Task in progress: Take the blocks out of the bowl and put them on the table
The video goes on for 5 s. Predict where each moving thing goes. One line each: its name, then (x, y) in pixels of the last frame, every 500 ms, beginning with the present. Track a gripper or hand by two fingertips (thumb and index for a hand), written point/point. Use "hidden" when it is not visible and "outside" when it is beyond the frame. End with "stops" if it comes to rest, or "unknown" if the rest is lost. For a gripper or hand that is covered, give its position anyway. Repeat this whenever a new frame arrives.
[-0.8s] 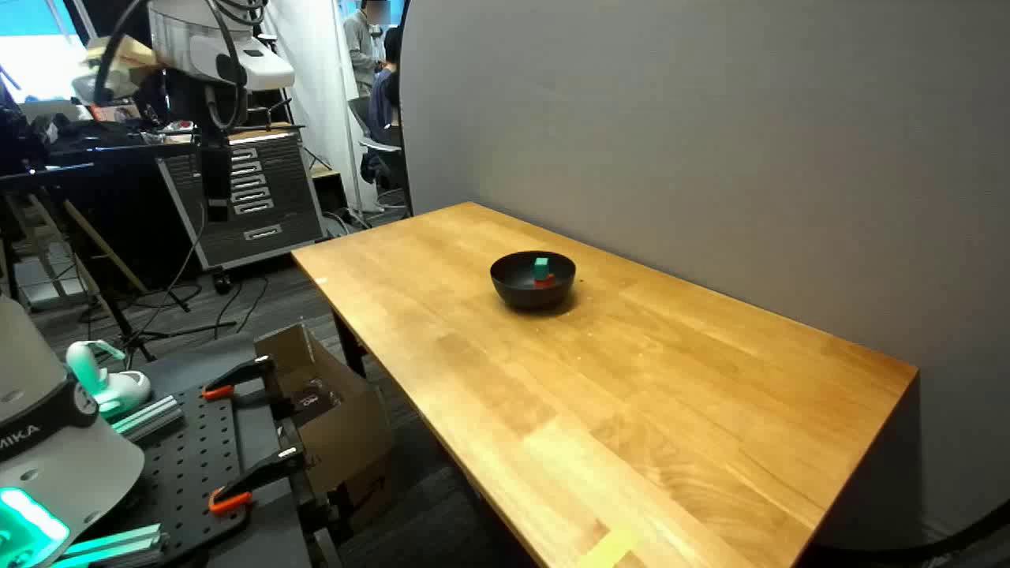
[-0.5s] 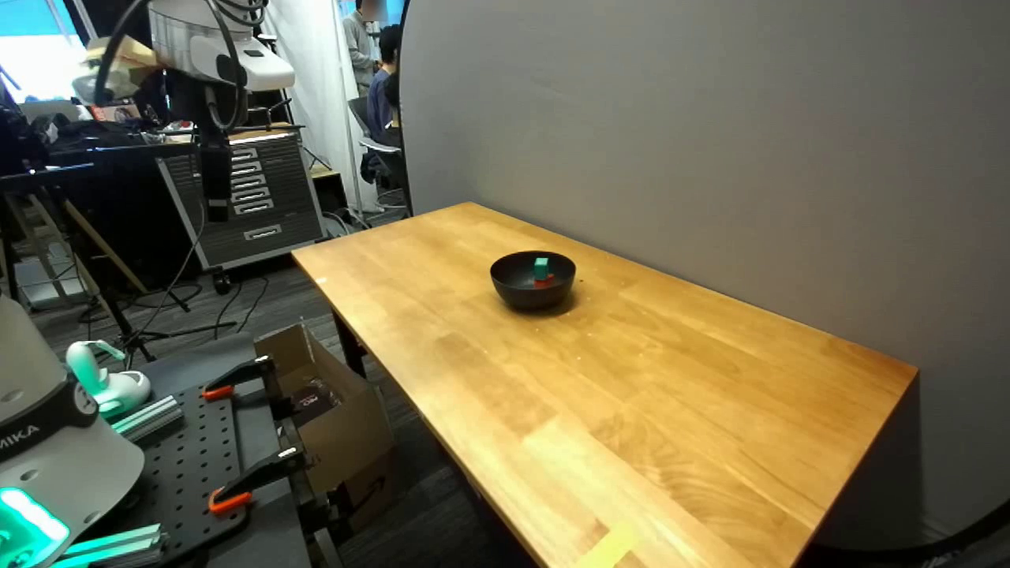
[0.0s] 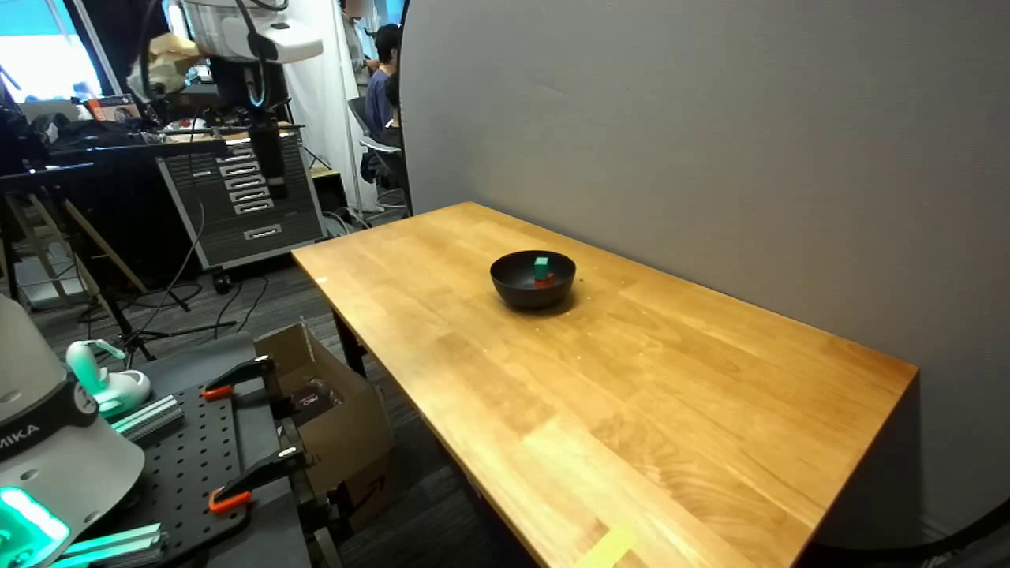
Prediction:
human hand: outside outside outside outside (20, 295)/(53, 275) (14, 297)/(45, 284) (8, 300)/(36, 293) (3, 303)/(28, 301) outside outside outside
gripper: (282, 199)/(275, 172) (395, 179)/(381, 163) (479, 208)/(466, 195) (513, 242)/(497, 225) (540, 260)/(523, 243) (552, 274)/(534, 257) (554, 282)/(536, 265) (554, 286)/(536, 269) (550, 294)/(538, 281) (549, 295)/(540, 285) (559, 280)/(551, 270)

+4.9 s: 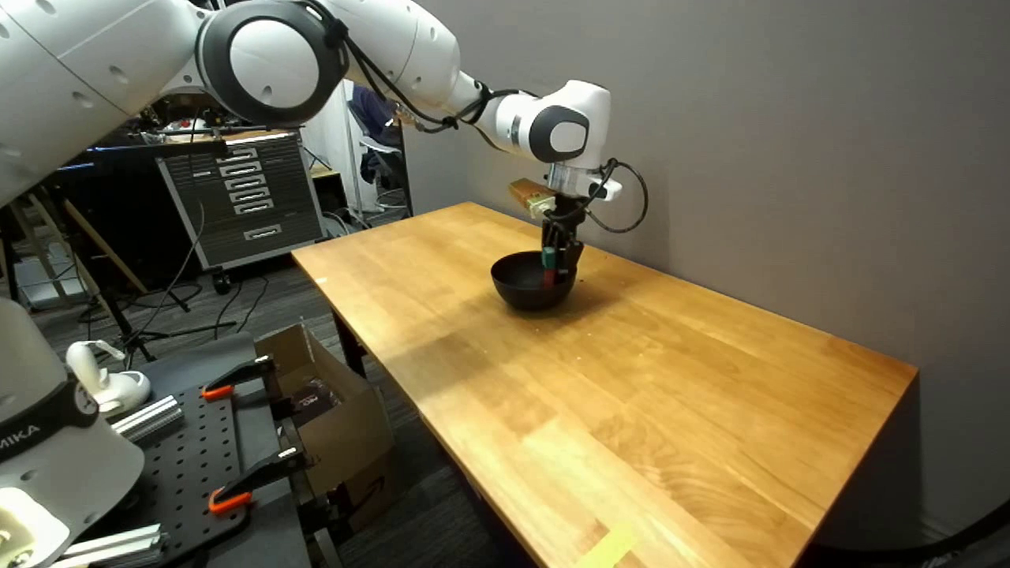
green block: (551, 257) (557, 229) (547, 243) (537, 260) (532, 273) (533, 281) (533, 290) (529, 305) (522, 323) (516, 327) (511, 323)
red block: (552, 276) (560, 250) (551, 265) (541, 285) (537, 297) (539, 304) (541, 311) (544, 317) (548, 324) stops
gripper: (558, 284)/(549, 275) (565, 255)/(557, 246) (562, 260)/(556, 251) (542, 289)/(541, 278) (535, 310)/(536, 298) (539, 318)/(542, 303) (538, 322)/(542, 307) (535, 324)/(539, 309) (532, 325)/(537, 309) (530, 327)/(537, 302) (520, 321)/(526, 293)

